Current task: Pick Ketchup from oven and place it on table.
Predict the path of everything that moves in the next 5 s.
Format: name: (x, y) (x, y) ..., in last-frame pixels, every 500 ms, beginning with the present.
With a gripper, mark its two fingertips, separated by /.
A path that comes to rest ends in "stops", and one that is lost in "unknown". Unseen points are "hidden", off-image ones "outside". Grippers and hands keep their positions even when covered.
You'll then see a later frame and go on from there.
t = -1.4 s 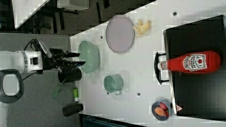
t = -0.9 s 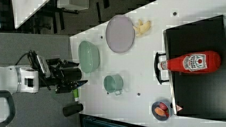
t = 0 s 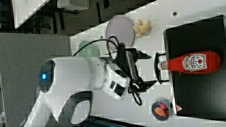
red plush ketchup bottle: (194, 63) (194, 63) (196, 64) (198, 66) (165, 58) (122, 48) (109, 49) (121, 59) (133, 68) (132, 68) (130, 67)
robot gripper: (152, 57)/(157, 81) (174, 54)/(178, 79) (188, 53)/(189, 77) (195, 55)/(195, 75) (161, 48)/(165, 67) (116, 39)/(127, 57) (103, 41)/(116, 58) (117, 52)/(128, 66) (130, 63)/(139, 73) (120, 59)/(129, 70) (110, 55)/(118, 67)

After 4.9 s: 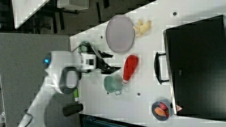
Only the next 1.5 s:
robot gripper: (113, 56)/(121, 68) (101, 53)/(110, 65) (90, 49)/(98, 62) (78, 46)/(87, 59)

